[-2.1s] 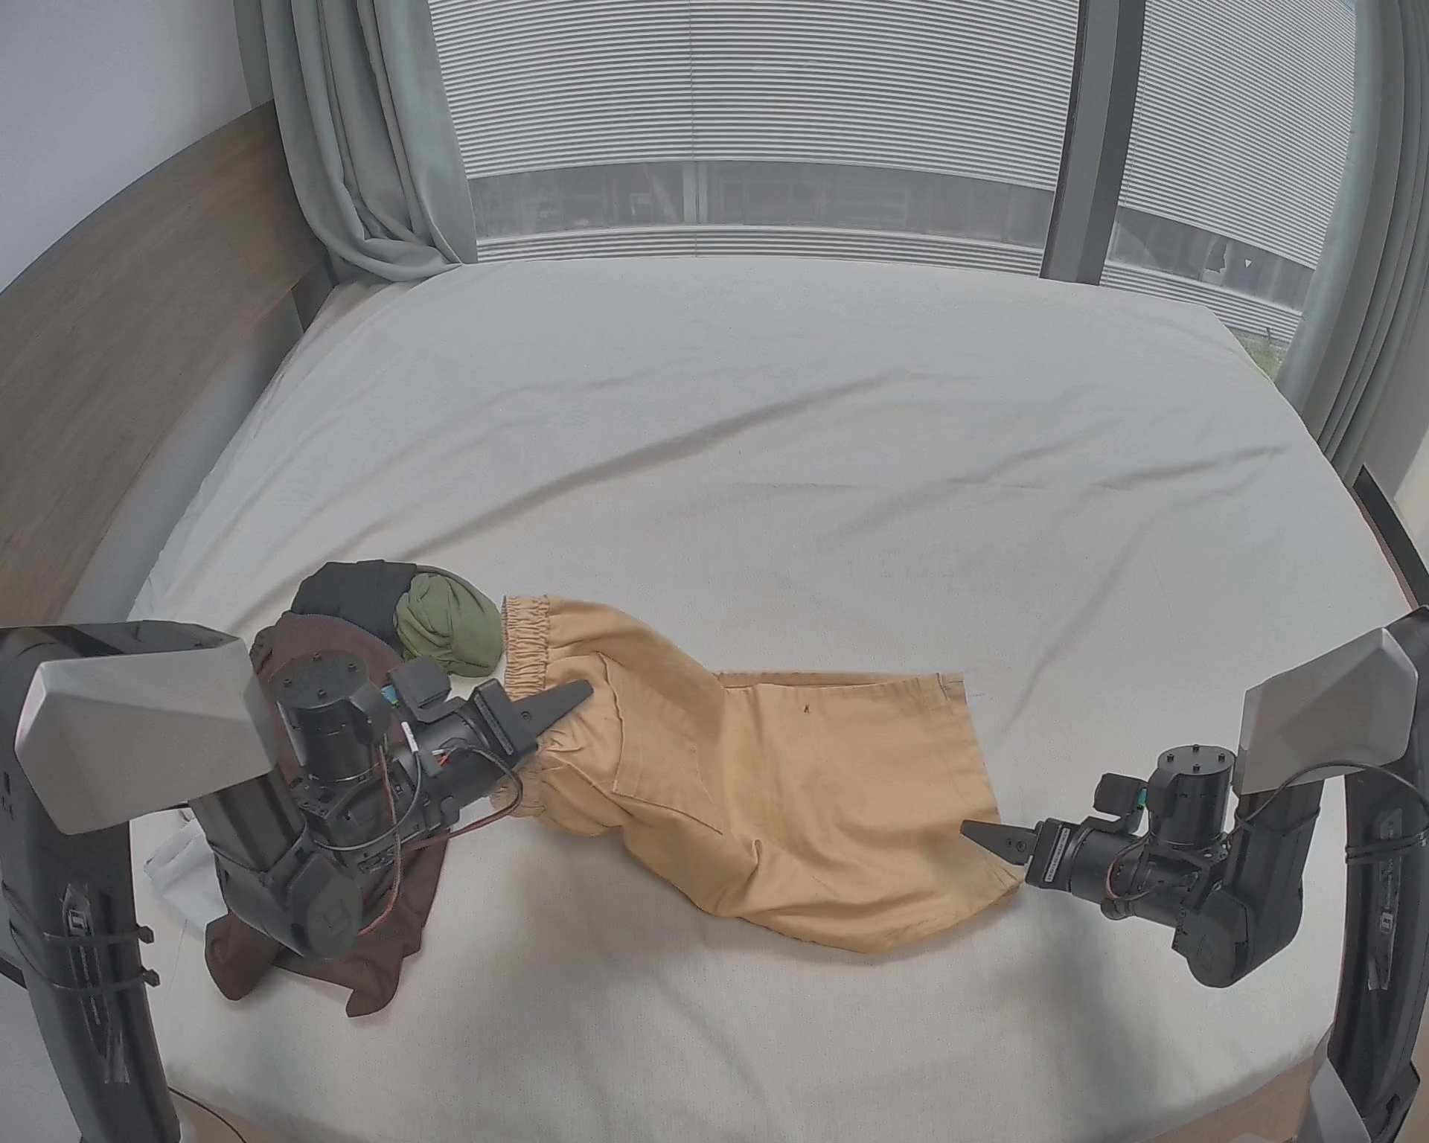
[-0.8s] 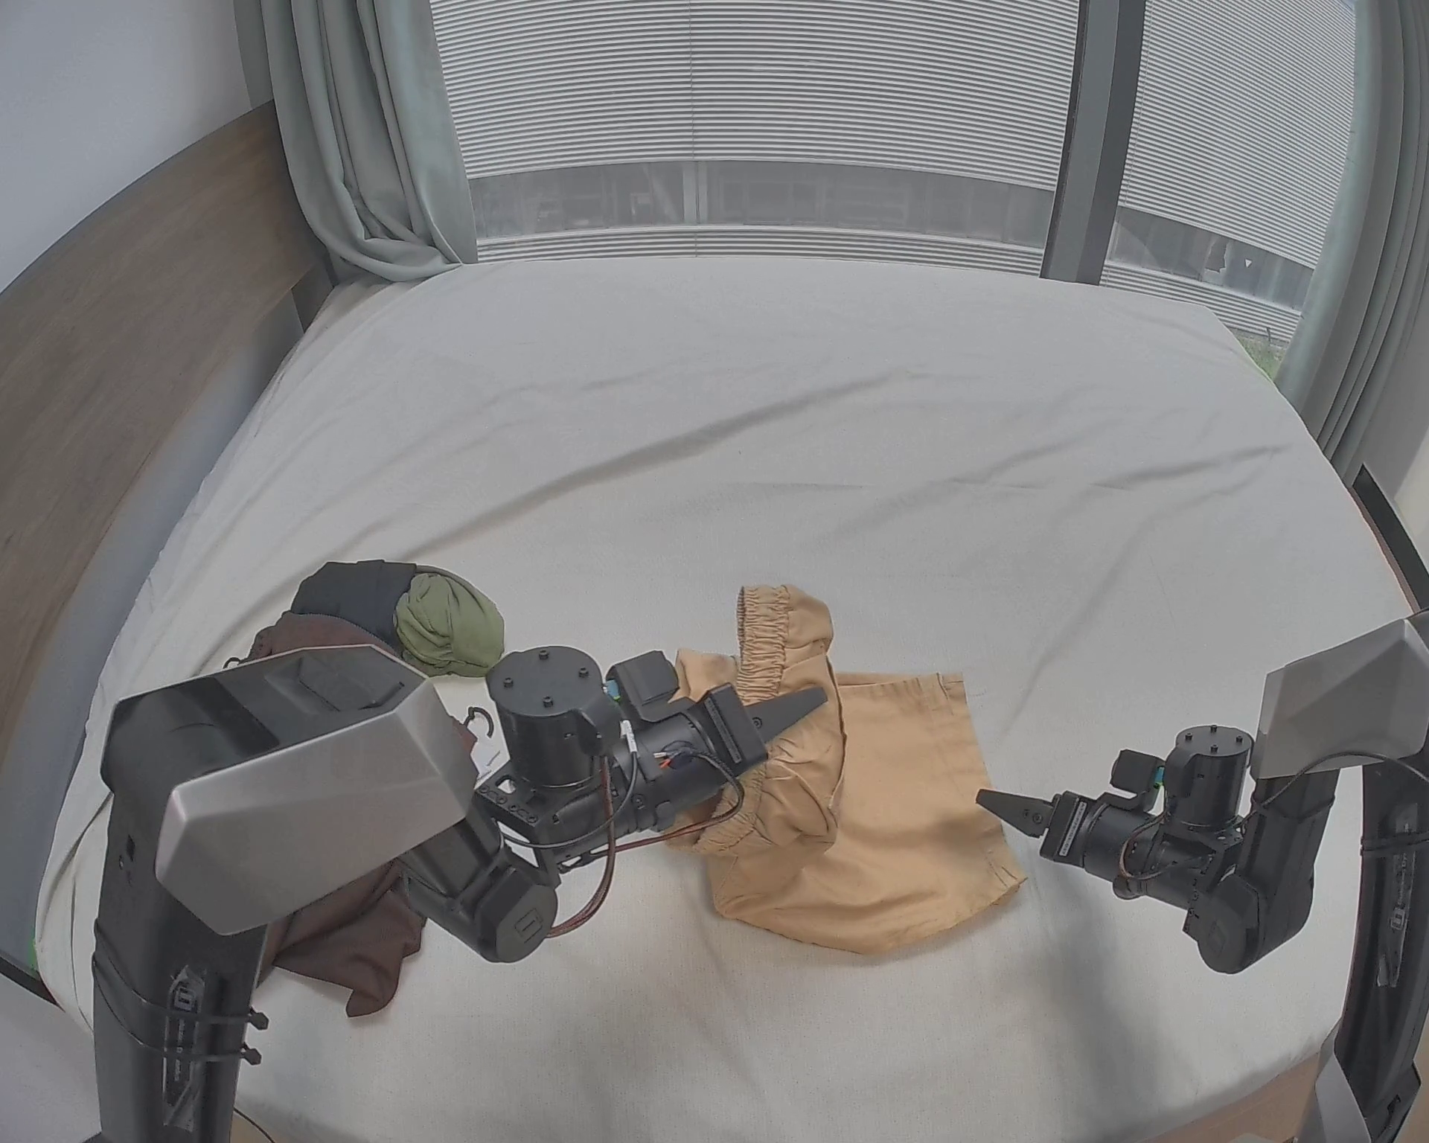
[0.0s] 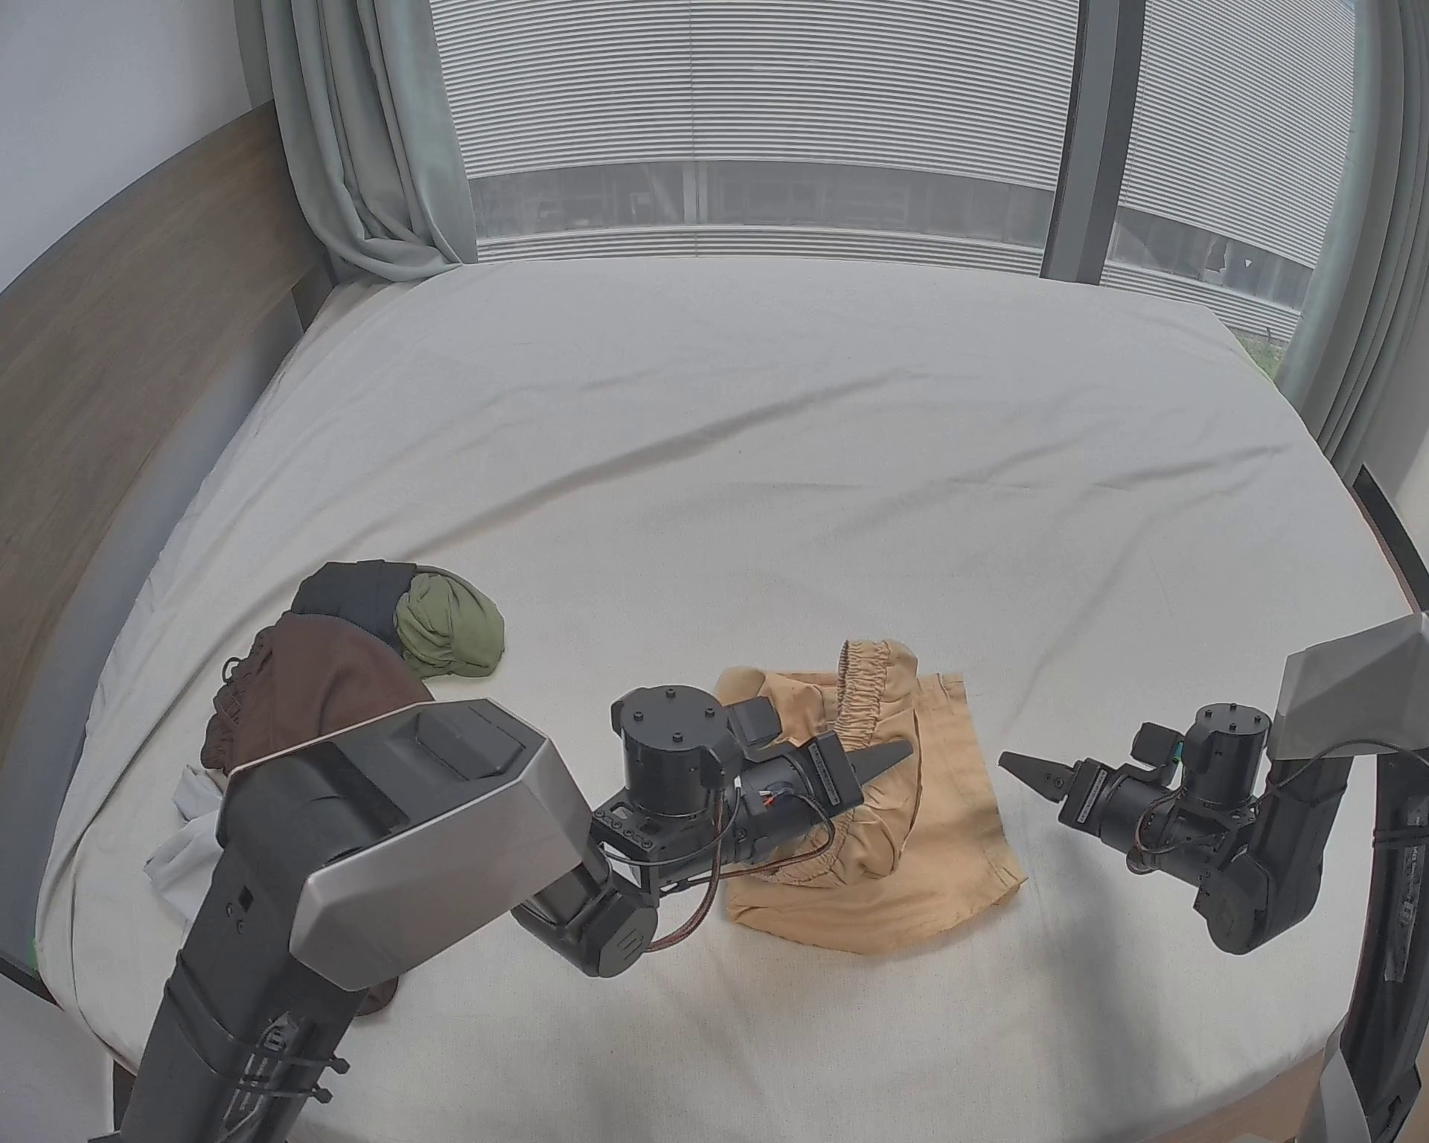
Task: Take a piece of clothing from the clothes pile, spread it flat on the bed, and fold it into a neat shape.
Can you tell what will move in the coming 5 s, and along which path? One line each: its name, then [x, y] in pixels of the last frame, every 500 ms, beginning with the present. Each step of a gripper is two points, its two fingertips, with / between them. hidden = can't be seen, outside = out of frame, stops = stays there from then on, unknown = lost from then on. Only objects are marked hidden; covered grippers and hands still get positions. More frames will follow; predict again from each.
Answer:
robot's left gripper: [899, 748]/[906, 744] [882, 751]/[945, 717] [881, 674]/[948, 631] [828, 573]/[893, 514] [662, 642]/[715, 595] [607, 751]/[666, 740] [582, 753]/[639, 739] [585, 765]/[644, 750] stops
robot's right gripper: [1007, 754]/[1062, 778] [1008, 753]/[1063, 777] [1007, 750]/[1062, 773] [1003, 752]/[1059, 774] [948, 697]/[1005, 714] [911, 697]/[965, 715] [945, 712]/[948, 713] [993, 710]/[996, 711] [990, 741]/[994, 742] [972, 747]/[1035, 759] [992, 810]/[1058, 820]

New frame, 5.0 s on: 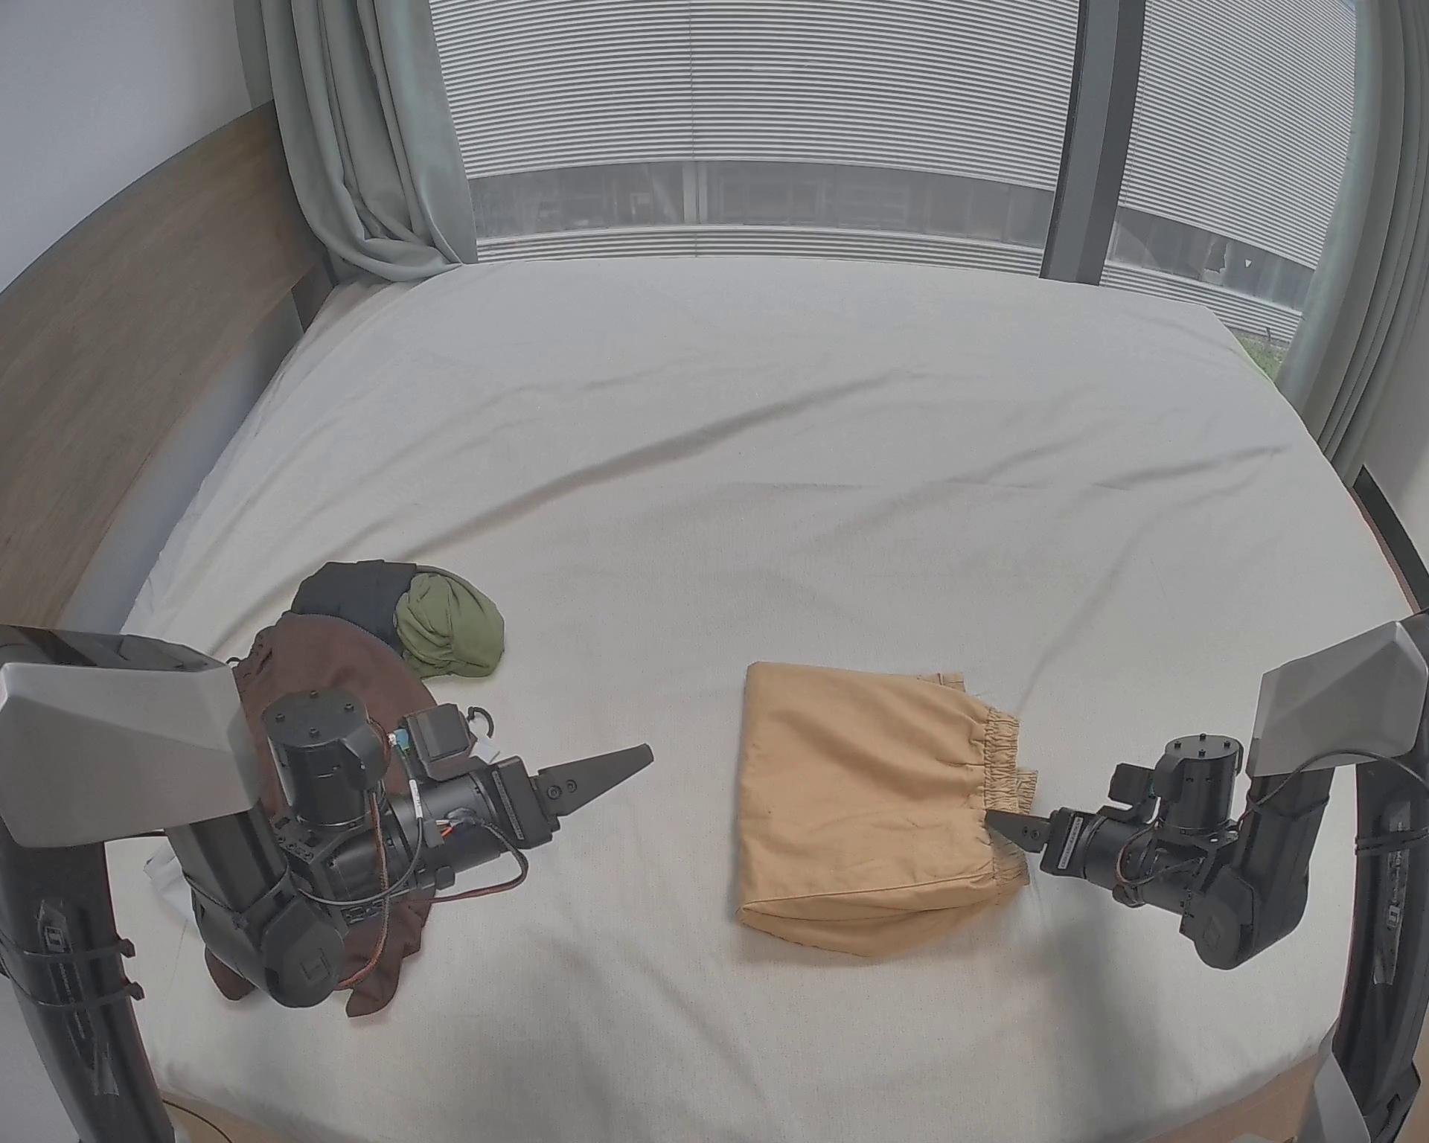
tan shorts: [878, 808] [878, 808] [878, 808] [875, 808] [874, 808] [869, 802] [873, 769] [870, 720] [855, 670] [842, 639] [824, 604]
robot's left gripper: [586, 767]/[645, 753] [588, 770]/[647, 756] [589, 772]/[648, 759] [587, 773]/[647, 759] [586, 771]/[645, 757] [584, 767]/[642, 752] [569, 748]/[627, 732] [568, 746]/[625, 730] stops
robot's right gripper: [992, 810]/[1058, 820] [958, 857]/[1025, 863] [919, 867]/[985, 879] [902, 863]/[966, 877] [928, 866]/[945, 869] [919, 862]/[934, 865] [927, 759]/[939, 761] [916, 680]/[927, 683] [902, 612]/[914, 618] [885, 576]/[897, 583] [870, 535]/[883, 543]

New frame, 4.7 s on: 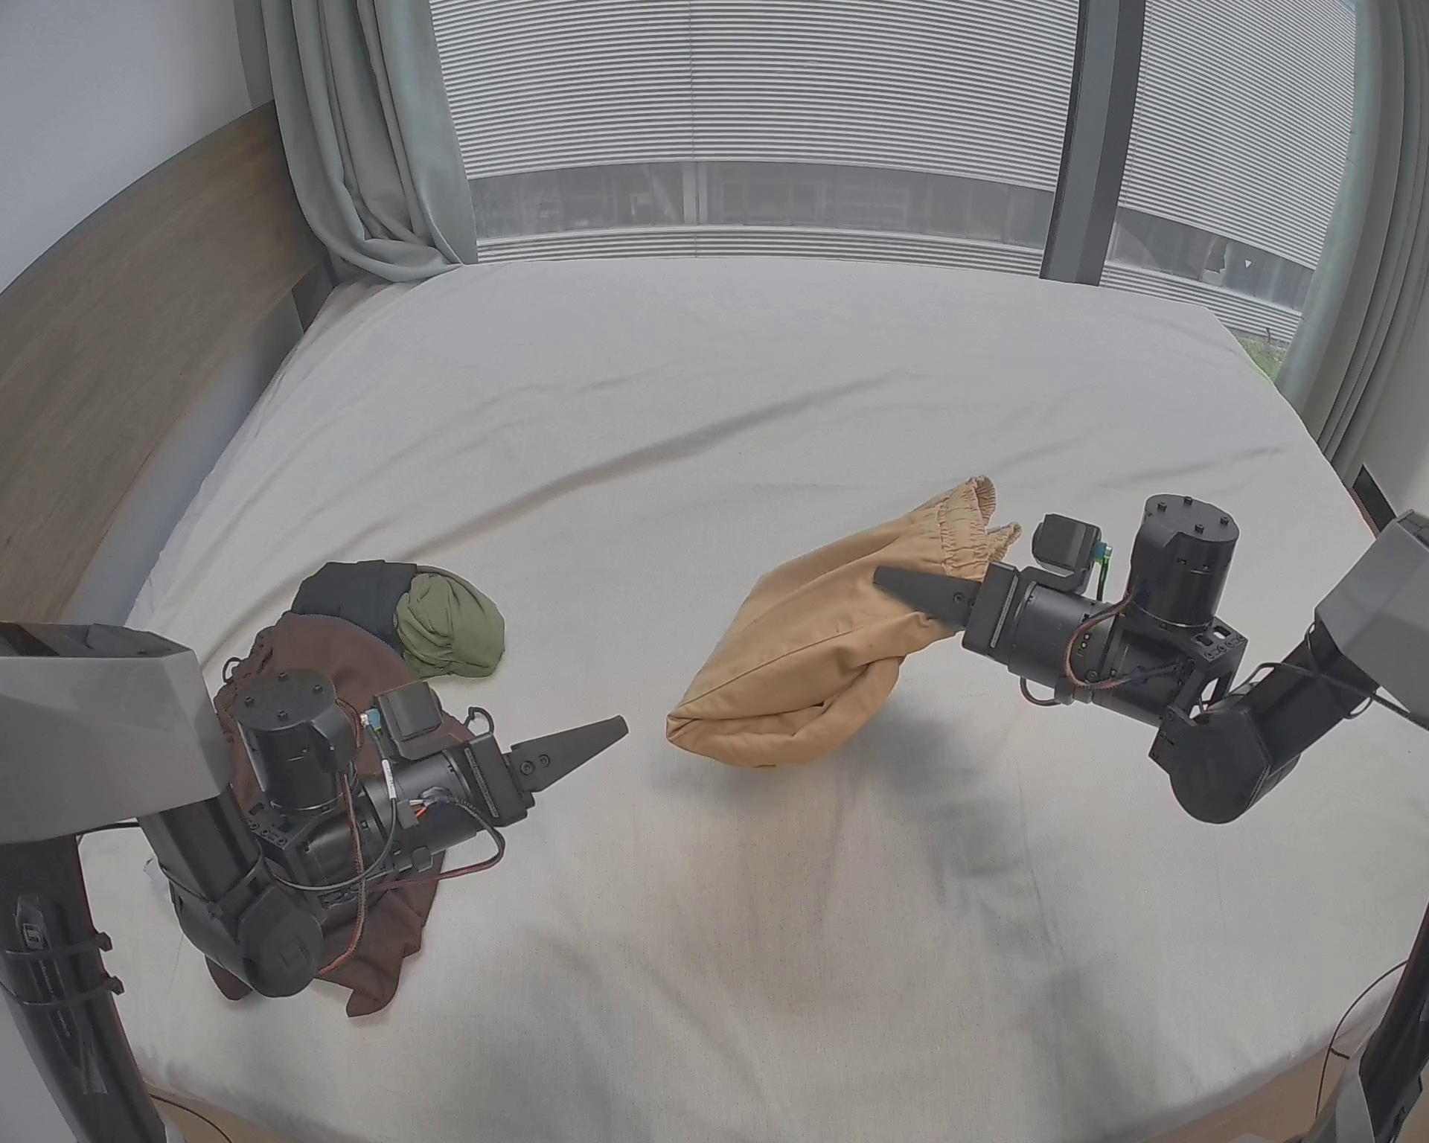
tan shorts: [837, 632] [815, 585] [798, 617] [781, 648] [774, 672] [782, 683] stops
robot's left gripper: [562, 742]/[619, 725] [559, 741]/[616, 724] [552, 738]/[608, 720] [551, 736]/[606, 718] [552, 739]/[607, 721] [551, 736]/[607, 718] [545, 731]/[600, 712] [544, 730]/[600, 711] [539, 728]/[593, 709] [538, 702]/[578, 694] [486, 778]/[521, 852]
robot's right gripper: [881, 570]/[894, 577] [858, 522]/[871, 531] [806, 470]/[821, 480] [789, 592]/[803, 599] [833, 680]/[848, 685] [828, 693]/[889, 708] [897, 635]/[957, 654] [828, 630]/[894, 644] [821, 697]/[890, 704] [861, 632]/[933, 644] [1083, 648]/[1150, 639]

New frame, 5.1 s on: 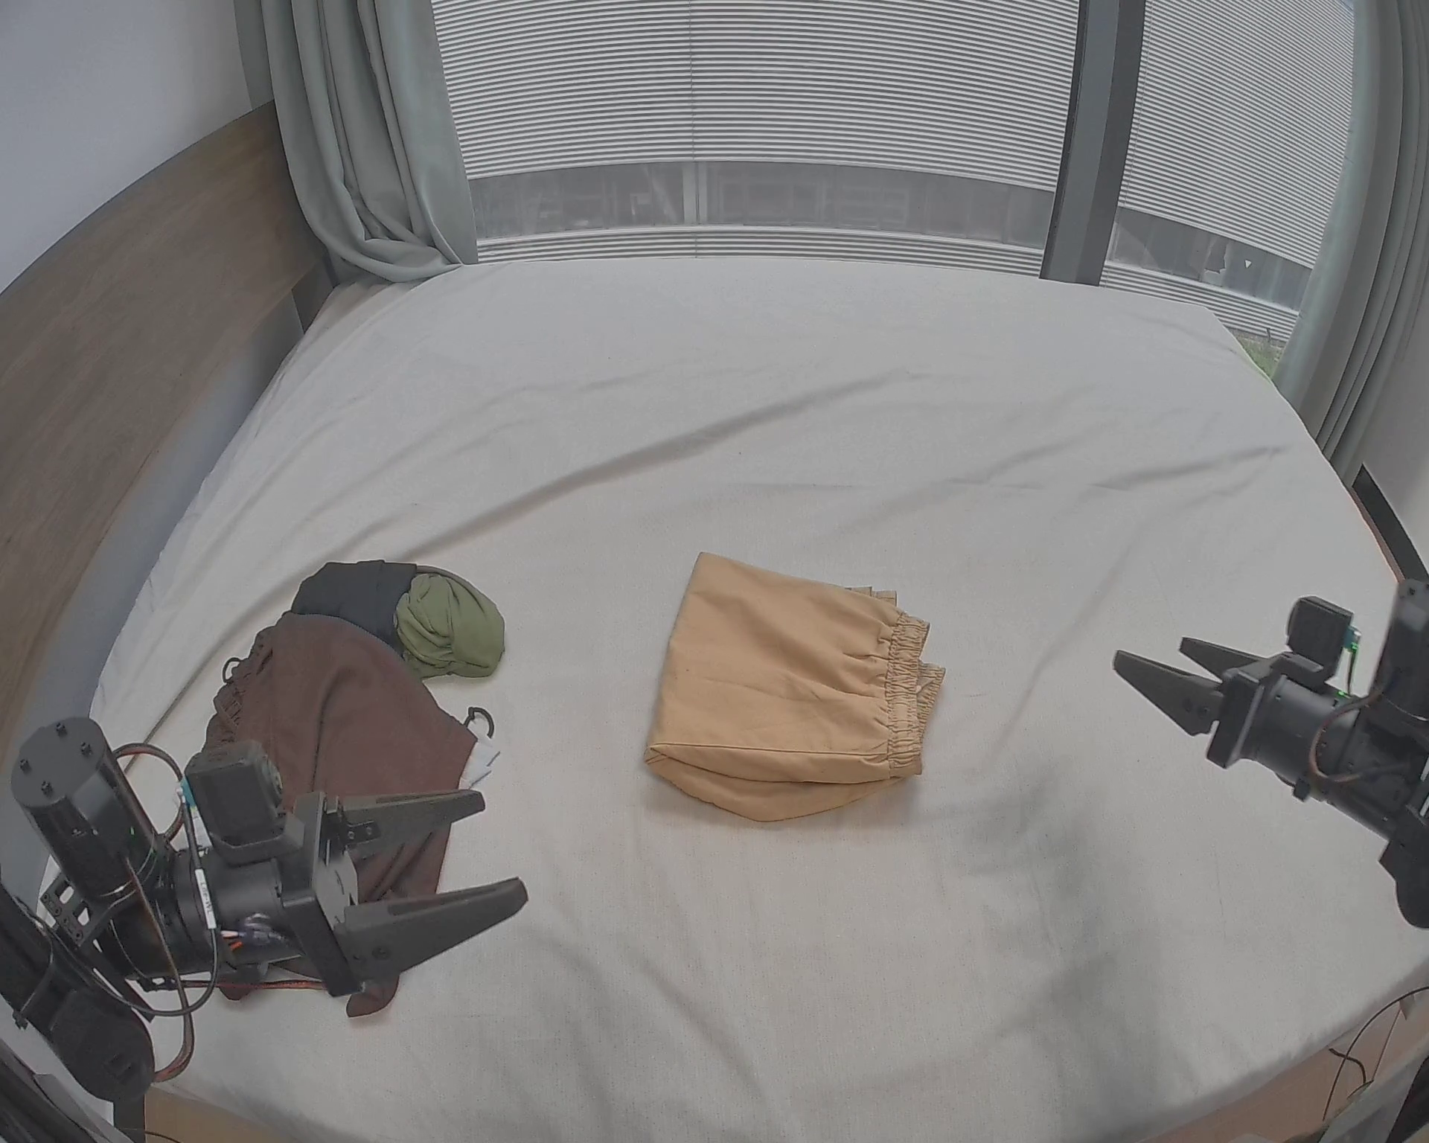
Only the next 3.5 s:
robot's left gripper: [477, 797]/[516, 888] [402, 837]/[442, 966] [282, 1007]/outside [175, 1014]/outside [83, 954]/[182, 1038] [67, 957]/[168, 1018] stops
robot's right gripper: [1120, 652]/[1184, 640] [1285, 696]/[1331, 662] [1353, 875]/[1391, 803] [1374, 909]/outside [1386, 911]/outside [1378, 922]/outside [1371, 930]/outside [1361, 940]/outside

